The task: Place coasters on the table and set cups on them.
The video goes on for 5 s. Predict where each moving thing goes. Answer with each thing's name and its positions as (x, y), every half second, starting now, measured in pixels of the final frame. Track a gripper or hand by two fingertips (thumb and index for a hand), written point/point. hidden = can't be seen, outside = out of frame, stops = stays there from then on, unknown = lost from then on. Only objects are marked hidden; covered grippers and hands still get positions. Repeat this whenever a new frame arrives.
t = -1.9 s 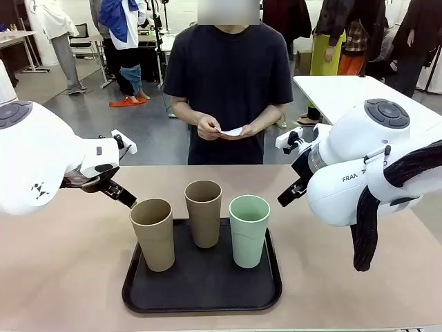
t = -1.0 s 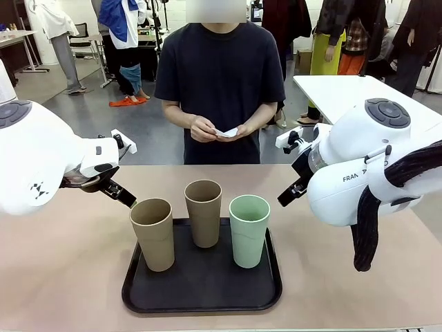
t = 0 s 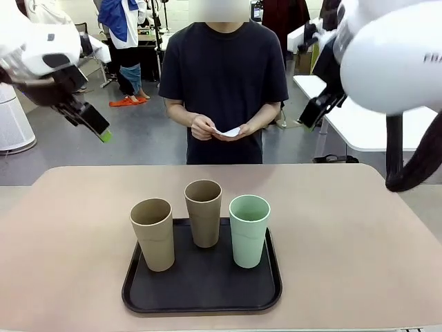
white paper coaster: (228, 132) (227, 133) (225, 133) (225, 133) (224, 133) (205, 140) (160, 156) (114, 173) (83, 190) (79, 200) (79, 200)
hand on the left: (215, 127)/(215, 131) (215, 127)/(214, 132) (213, 128)/(211, 132) (213, 129)/(212, 133) (212, 129)/(212, 133) (194, 135)/(193, 139) (152, 150)/(148, 152) (109, 165)/(102, 164) (80, 181)/(72, 179) (133, 169)/(127, 172) (200, 137)/(202, 148)
robot's left gripper: (109, 141)/(83, 126) (110, 141)/(85, 127) (64, 72)/(68, 88) outside outside outside outside outside outside outside outside
robot's right gripper: (333, 109)/(305, 131) (331, 110)/(304, 130) (368, 110)/(361, 106) outside outside outside stops

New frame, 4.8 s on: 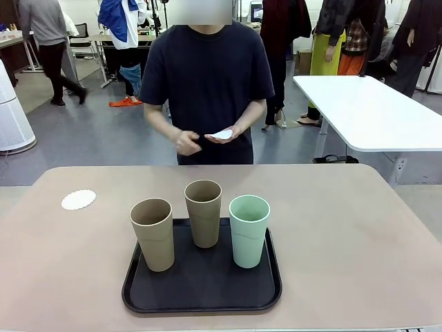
hand on the left: (198, 137)/(200, 149) (202, 136)/(205, 146) (207, 135)/(209, 143) (211, 135)/(213, 142) (217, 136)/(215, 143) (218, 135)/(218, 142) (219, 134)/(219, 141) stops
robot's left gripper: outside outside (51, 170)/(23, 156) (54, 167)/(27, 153) (55, 169)/(31, 156) (41, 175)/(49, 165) (30, 181)/(57, 165) (43, 175)/(51, 149) (48, 177)/(54, 155) (46, 173)/(52, 151) (38, 192)/(58, 173)

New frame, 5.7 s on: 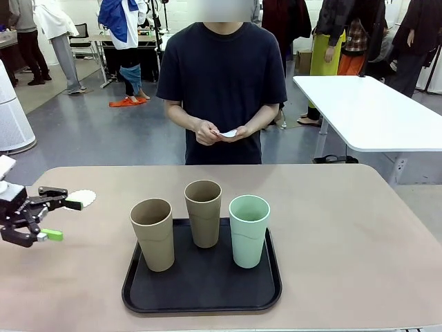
robot's left gripper: (61, 236)/(81, 207) (80, 226)/(94, 200) (76, 236)/(94, 208) (76, 236)/(94, 208) (98, 253)/(115, 228) (113, 253)/(130, 228) (117, 256)/(137, 229) (128, 252)/(147, 226) (135, 250)/(152, 225) (144, 254)/(161, 229) (155, 256)/(171, 231)

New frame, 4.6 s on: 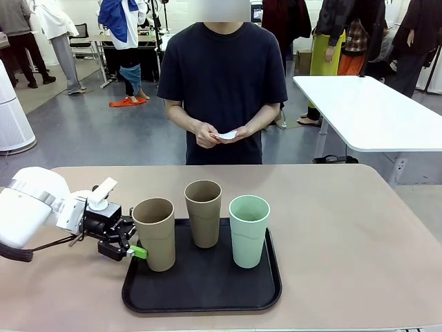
brown cup: (156, 233) (160, 230) (161, 230) (163, 231) (162, 225) (139, 158) (122, 122) (122, 122) (119, 123) (96, 123) (48, 122)
robot's left gripper: (147, 255)/(164, 230) (156, 256)/(172, 231) (161, 260)/(178, 236) (179, 253)/(179, 252) (167, 258)/(181, 236) (149, 197)/(162, 178) (134, 159)/(148, 140) (134, 158)/(148, 139) (134, 158)/(148, 139) (99, 162)/(114, 145) (53, 151)/(65, 137)

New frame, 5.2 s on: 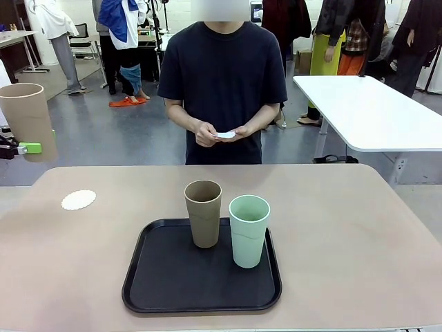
brown cup: (29, 122) (33, 123) (46, 135) (58, 147) (64, 153) (66, 157) (65, 164) (65, 170) (67, 173) (69, 175) (70, 176)
robot's left gripper: (44, 149)/(55, 135) (48, 150)/(60, 137) (54, 158)/(67, 146) (71, 173)/(84, 161) (73, 175)/(85, 163) (75, 177)/(87, 165) (75, 187)/(87, 173) (76, 194)/(88, 180) (76, 195)/(88, 181) (77, 197)/(89, 184) (78, 197)/(90, 184)

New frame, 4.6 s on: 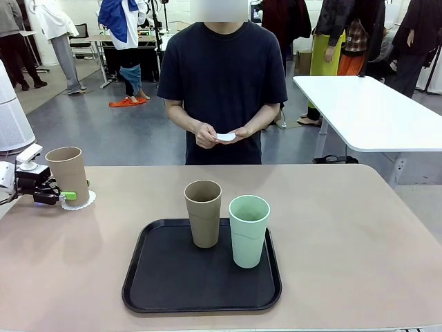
robot's left gripper: (77, 197)/(90, 184) (78, 198)/(90, 185) (78, 199)/(90, 186) (76, 200)/(90, 184) (75, 200)/(90, 185) (74, 202)/(89, 187) (71, 205)/(87, 191) (70, 205)/(85, 190) (68, 204)/(83, 190) (61, 204)/(76, 189) (39, 194)/(54, 181)

